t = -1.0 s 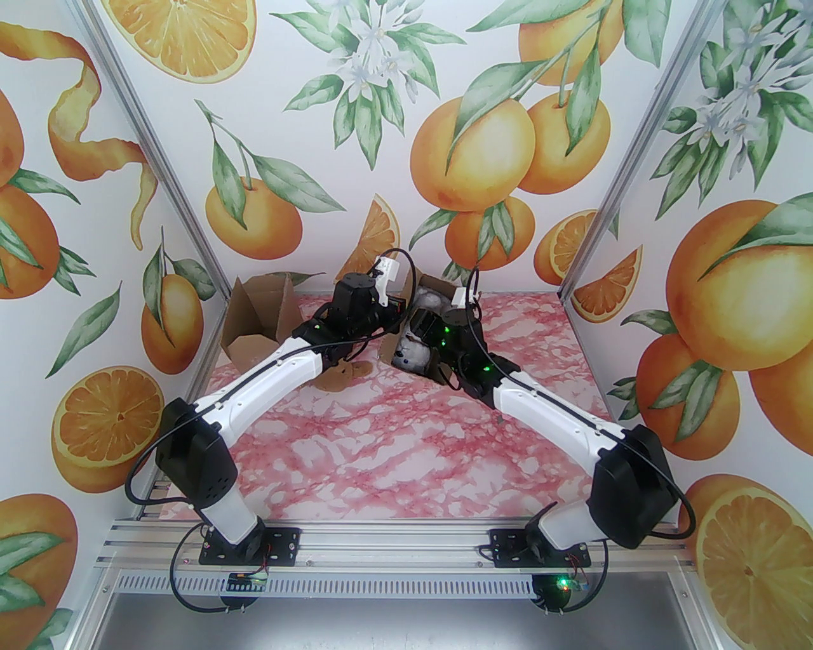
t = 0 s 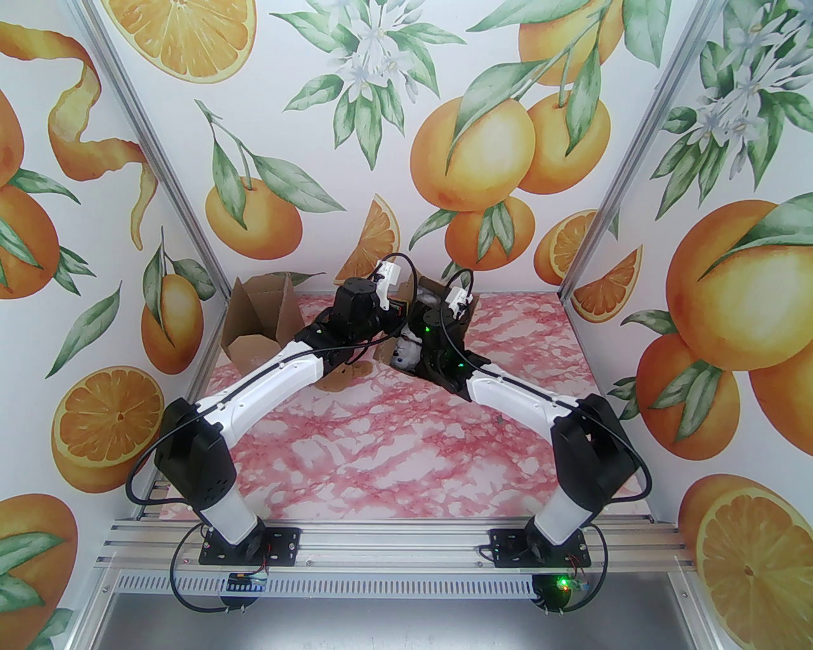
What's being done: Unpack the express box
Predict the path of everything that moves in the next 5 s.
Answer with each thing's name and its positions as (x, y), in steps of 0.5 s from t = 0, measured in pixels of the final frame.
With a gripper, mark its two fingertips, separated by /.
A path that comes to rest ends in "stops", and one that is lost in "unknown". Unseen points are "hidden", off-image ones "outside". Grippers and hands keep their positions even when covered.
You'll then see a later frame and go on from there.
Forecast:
open brown cardboard box: (427, 329) (419, 325) (412, 321) (415, 324) (421, 327) (426, 330) (429, 332) (430, 333) (429, 331) (428, 329) (423, 322)
grey and white plush toy: (417, 331) (409, 328) (403, 324) (407, 327) (413, 331) (417, 333) (420, 335) (422, 334) (423, 332) (427, 328) (430, 317)
left gripper: (405, 314)/(401, 319) (396, 309)/(393, 314) (387, 303)/(384, 309) (393, 306)/(389, 311) (401, 311)/(397, 316) (407, 314)/(404, 319) (411, 316)/(407, 321) (413, 315)/(409, 320) (412, 314)/(408, 319) (410, 311)/(406, 316) (404, 305)/(400, 310)
right gripper: (409, 330)/(423, 314) (395, 328)/(410, 312) (390, 324)/(405, 310) (406, 319)/(420, 303) (412, 320)/(426, 304) (413, 323)/(427, 307) (416, 325)/(431, 310) (416, 326)/(430, 313) (420, 327)/(430, 317) (430, 325)/(439, 312) (437, 307)/(447, 293)

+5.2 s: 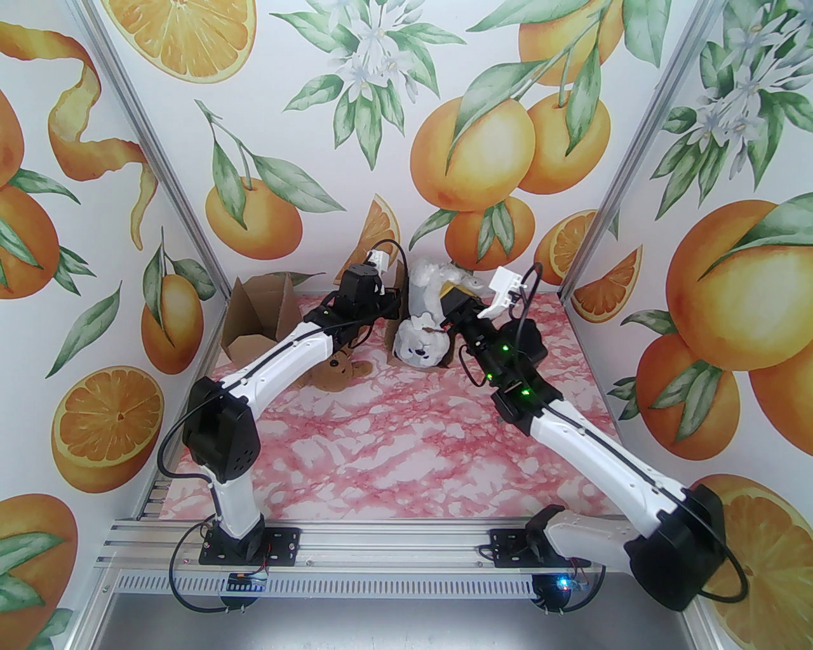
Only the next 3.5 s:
grey and white plush toy: (432, 312) (473, 312) (499, 322) (469, 373) stops
left gripper: (401, 302)/(398, 307) (395, 301)/(391, 306) (390, 300)/(386, 305) (390, 301)/(386, 306) (398, 293)/(398, 310) (370, 316)/(365, 337) (356, 339)/(349, 359) (349, 353)/(342, 372)
right gripper: (440, 300)/(450, 286) (480, 298)/(491, 284) (504, 306)/(516, 292) (462, 350)/(470, 338) (448, 334)/(459, 317) (470, 333)/(480, 315) (493, 361)/(530, 360) (507, 383)/(565, 395)

